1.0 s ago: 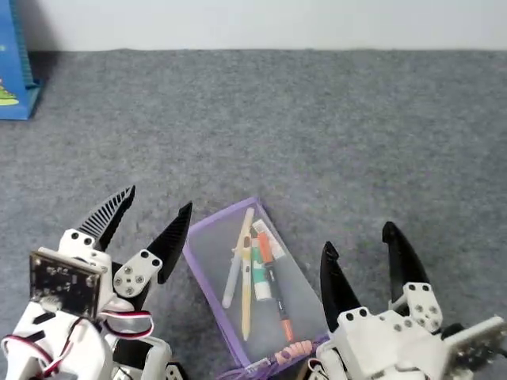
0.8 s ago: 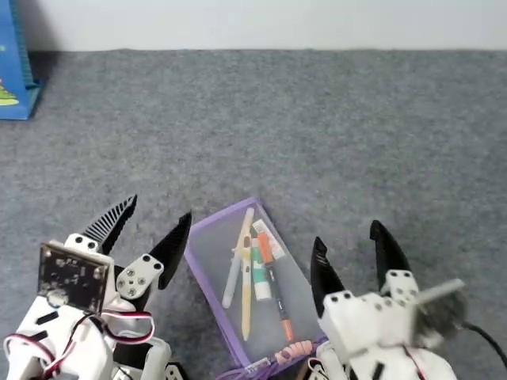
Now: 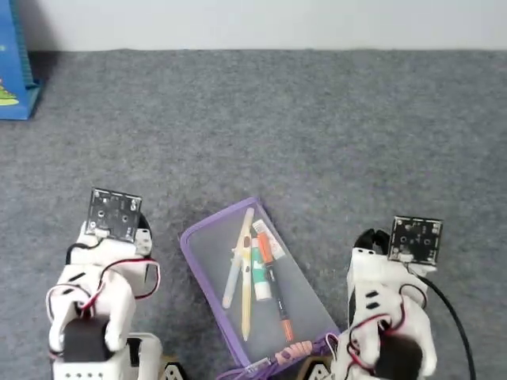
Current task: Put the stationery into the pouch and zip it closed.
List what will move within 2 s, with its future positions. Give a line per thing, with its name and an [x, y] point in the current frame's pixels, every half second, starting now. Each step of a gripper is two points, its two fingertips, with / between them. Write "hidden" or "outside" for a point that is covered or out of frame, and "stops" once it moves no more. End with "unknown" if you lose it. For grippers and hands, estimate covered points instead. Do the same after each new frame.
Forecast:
left gripper: [129, 211]/[136, 211] [128, 225]/[134, 225] [133, 238]/[139, 238] [135, 243]/[140, 243] [135, 244]/[140, 244]
right gripper: [372, 230]/[379, 230] [364, 240]/[371, 241] [357, 256]/[363, 257] [353, 268]/[359, 270] [351, 278]/[357, 279]

